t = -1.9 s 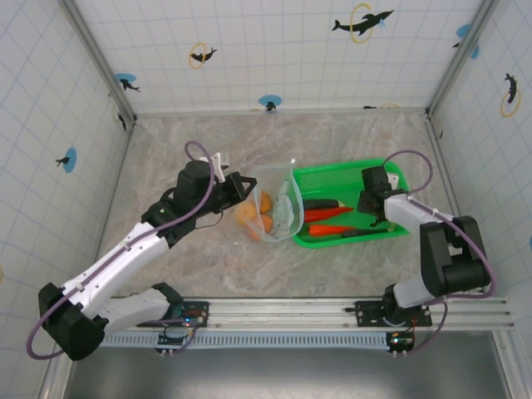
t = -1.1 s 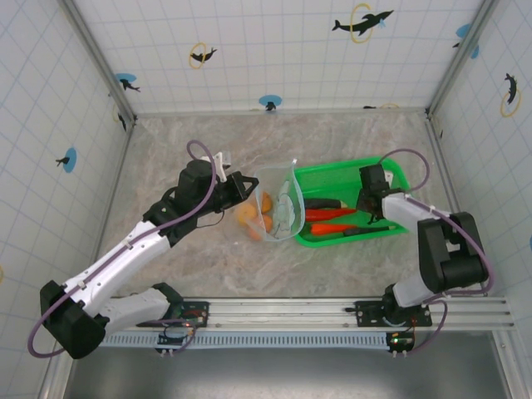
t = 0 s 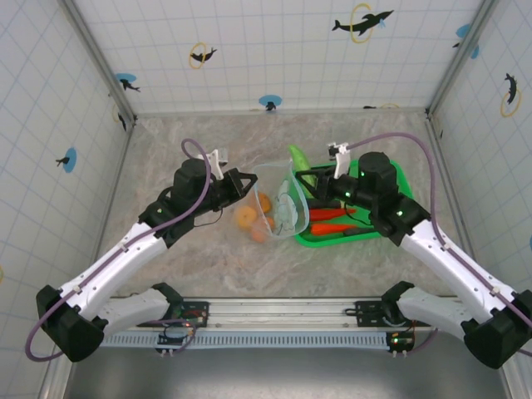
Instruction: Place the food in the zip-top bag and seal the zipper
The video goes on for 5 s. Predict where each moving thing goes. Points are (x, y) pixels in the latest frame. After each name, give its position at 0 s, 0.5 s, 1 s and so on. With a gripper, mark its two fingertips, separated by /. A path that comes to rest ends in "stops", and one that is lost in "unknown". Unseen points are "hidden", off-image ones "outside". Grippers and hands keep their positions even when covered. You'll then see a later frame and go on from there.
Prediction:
light green toy pepper: (303, 170) (278, 197) (270, 203) (266, 204) stops
thick dark eggplant: (324, 204) hidden hidden hidden (325, 204) (324, 204) (324, 204) (325, 202) (325, 200) (325, 195) (327, 172)
robot's right gripper: (297, 174)/(303, 172) (269, 206)/(274, 204) (260, 203)/(279, 201) (260, 195)/(280, 191) (291, 175)/(310, 170) (322, 186)/(339, 190) (327, 185)/(339, 200) (324, 189)/(333, 205) (324, 194)/(330, 205) (331, 192)/(334, 198) (351, 165)/(353, 170)

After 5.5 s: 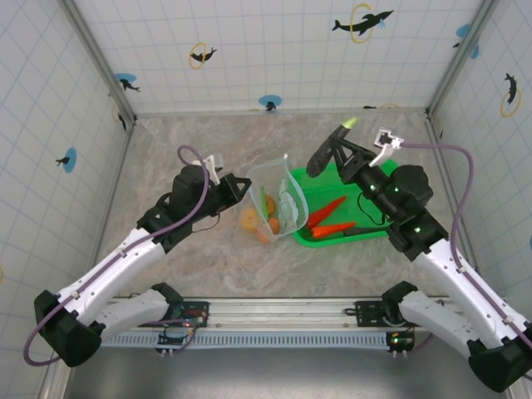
thick dark eggplant: (329, 149) (295, 179) (273, 208) (274, 210) (274, 213) stops
robot's left gripper: (249, 181)/(249, 181) (250, 181)/(250, 181) (251, 181)/(252, 180) (252, 181)/(252, 181) (250, 180)/(251, 180) (249, 183)/(249, 183) (251, 189)/(251, 189) stops
robot's right gripper: (332, 140)/(336, 141) (271, 181)/(276, 178) (268, 203)/(274, 201) (270, 205)/(286, 199) (303, 173)/(318, 171) (342, 189)/(359, 198) (353, 193)/(371, 217) (356, 204)/(372, 228) (359, 211)/(372, 233) (360, 200)/(378, 221) (360, 208)/(379, 228)

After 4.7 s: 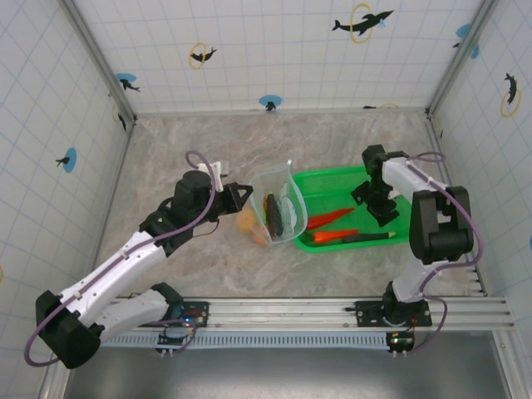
slim dark eggplant: (367, 237) (367, 237) (366, 237) (359, 224) (353, 210) (336, 183) (307, 163) (284, 196) (268, 219) (257, 228) (247, 232)
robot's left gripper: (251, 189)/(251, 189) (254, 191)/(254, 191) (249, 195)/(250, 195) (243, 194)/(244, 194) (239, 189)/(239, 189) (243, 178)/(243, 178) (248, 179)/(248, 179) (251, 179)/(251, 178) (253, 178)/(253, 178) (251, 179)/(252, 179) (243, 177)/(244, 177)
robot's right gripper: (361, 204)/(381, 225) (357, 213)/(375, 233) (356, 223)/(372, 243) (358, 218)/(364, 224) (350, 202)/(356, 206) (347, 171)/(354, 173) (300, 157)/(307, 154) (273, 192)/(278, 186) (267, 213)/(276, 204) (280, 188)/(295, 179) (312, 178)/(328, 175)

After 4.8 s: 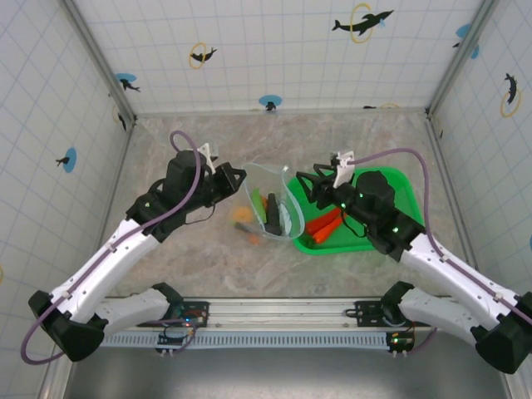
orange carrot with leaves: (326, 231) (326, 231) (326, 231) (327, 229) (332, 216) (336, 203) (323, 197) (293, 199) (279, 201) (274, 207) (270, 210)
robot's right gripper: (298, 174)/(314, 167) (324, 201)/(339, 203) (325, 222)/(341, 226) (323, 224)/(334, 228) (334, 215)/(338, 217) (338, 195)/(342, 197) (323, 187)/(327, 186) (286, 187)/(290, 183) (274, 187)/(279, 182) (269, 204)/(273, 200) (272, 198)/(285, 188)

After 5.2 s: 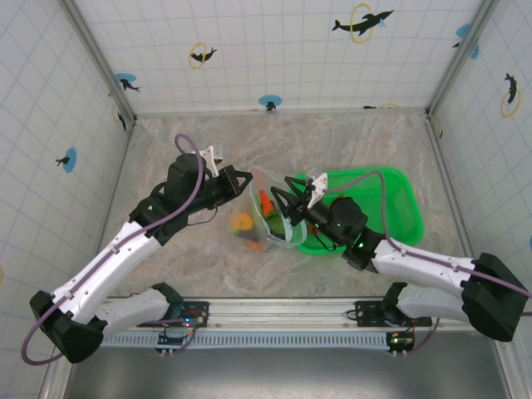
red chili pepper: (326, 214) (324, 216) (324, 216) (324, 216) (326, 211) (328, 205) (331, 191) (313, 188) (284, 200) (271, 210) (269, 215)
robot's left gripper: (251, 176)/(251, 176) (245, 182)/(245, 182) (243, 185)/(243, 185) (242, 188)/(242, 188) (242, 188)/(242, 188) (243, 189)/(243, 189) (243, 188)/(243, 188) (246, 187)/(246, 187) stops
robot's right gripper: (273, 188)/(285, 179) (302, 175)/(318, 171) (322, 186)/(338, 191) (320, 196)/(335, 203) (321, 209)/(331, 215) (324, 205)/(331, 210) (333, 182)/(339, 186) (315, 177)/(322, 174) (275, 201)/(280, 192) (268, 212)/(275, 203) (276, 204)/(287, 193)

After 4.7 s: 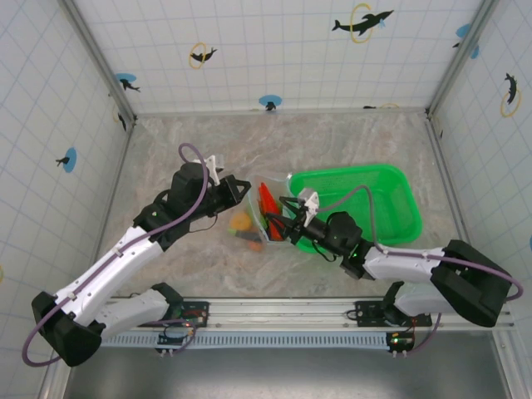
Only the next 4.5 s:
clear zip-top bag: (263, 212) (262, 210) (250, 210) (252, 212) (258, 214) (261, 214) (261, 214) (262, 210) (263, 199) (265, 187)
green plastic basket: (355, 208) (353, 208) (353, 208) (343, 184) (333, 159) stops
light green toy pepper: (257, 213) (254, 213) (237, 213) (241, 213) (249, 214) (249, 215) (250, 215) (252, 212) (255, 203) (259, 195)
thick dark eggplant: (271, 223) (269, 222) (258, 221) (262, 223) (268, 226) (268, 227) (268, 227) (269, 222) (273, 208) (277, 195)
slim dark eggplant: (251, 236) (249, 234) (236, 232) (238, 233) (243, 235) (245, 234) (245, 234) (244, 234) hidden hidden
orange carrot with leaves: (268, 207) (269, 202) (255, 203) (258, 202) (266, 202) (268, 204) (267, 203) (266, 198) (262, 185) (259, 172)
red chili pepper: (270, 213) (268, 216) (256, 215) (259, 217) (265, 220) (268, 220) (267, 220) (267, 215) (266, 202) (266, 189)
yellow-orange round fruit: (241, 221) (237, 220) (222, 220) (225, 220) (232, 220) (234, 221) (233, 221) (236, 217) (245, 208) (254, 199)
reddish peach-like fruit: (256, 243) (254, 241) (238, 240) (241, 241) (247, 243) (248, 243) (248, 243) (248, 243) hidden hidden
robot's left gripper: (249, 185)/(249, 185) (240, 179)/(240, 179) (235, 177)/(235, 176) (237, 179)/(238, 179) (243, 186)/(244, 186) (247, 188)/(247, 188) (247, 188)/(247, 188) (240, 186)/(246, 184) (206, 170)/(220, 167) (214, 173)/(235, 177)
robot's right gripper: (267, 212)/(280, 199) (293, 192)/(304, 186) (337, 190)/(337, 190) (329, 172)/(333, 173) (307, 141)/(321, 144) (295, 185)/(309, 181) (280, 205)/(293, 198) (286, 183)/(287, 183) (278, 153)/(278, 153) (268, 144)/(268, 144)

